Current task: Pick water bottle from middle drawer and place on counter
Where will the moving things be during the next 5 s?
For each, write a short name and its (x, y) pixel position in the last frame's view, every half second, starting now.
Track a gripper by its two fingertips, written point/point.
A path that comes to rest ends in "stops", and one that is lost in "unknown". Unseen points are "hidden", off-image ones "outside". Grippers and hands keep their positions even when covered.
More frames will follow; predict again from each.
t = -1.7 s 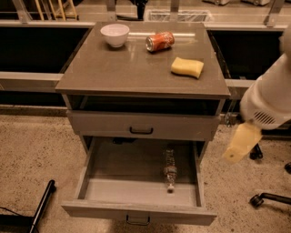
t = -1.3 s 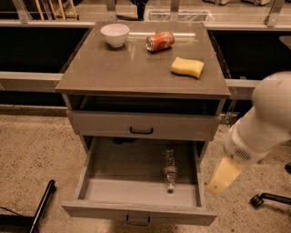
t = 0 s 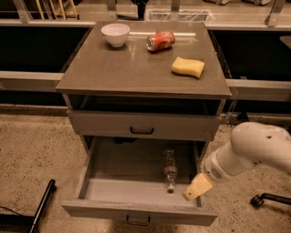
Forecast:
robot gripper with yellow fingers: (185, 197)/(202, 163) (180, 192)/(198, 161) (175, 187)/(194, 158) (163, 184)/(183, 155) (152, 182)/(174, 153) (149, 182)/(170, 156) (151, 182)/(171, 158) (153, 182)/(172, 161) (154, 181)/(171, 162) (160, 178)/(170, 166) (162, 177)/(169, 167)

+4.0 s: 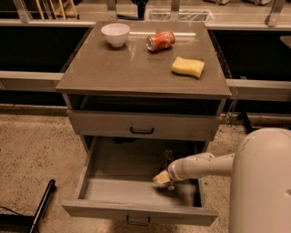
clear plastic water bottle: (170, 169) (167, 167) (165, 166) (164, 166) (161, 167) (156, 169) (148, 168) (143, 165) (140, 162) (135, 142) (126, 119)
robot gripper with yellow fingers: (154, 181)/(171, 162) (160, 178)/(170, 166) (162, 177)/(169, 167) (160, 177)/(169, 167) (158, 178)/(166, 169) (156, 181)/(162, 169) (151, 180)/(156, 164) (147, 177)/(152, 158) (146, 175)/(149, 155) (144, 155)/(147, 134) (138, 132)/(140, 112)

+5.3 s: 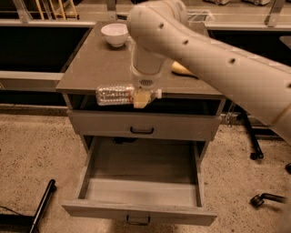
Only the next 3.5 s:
clear plastic water bottle: (127, 95) (125, 76) (126, 48) (133, 46) (135, 60) (135, 61) (135, 63) (134, 65)
robot gripper with yellow fingers: (139, 107)/(141, 88) (135, 89)/(138, 69) (135, 62)/(140, 44) (140, 62)/(146, 44) (139, 75)/(145, 58) (139, 76)/(146, 59) (138, 78)/(146, 59) (143, 77)/(149, 49)

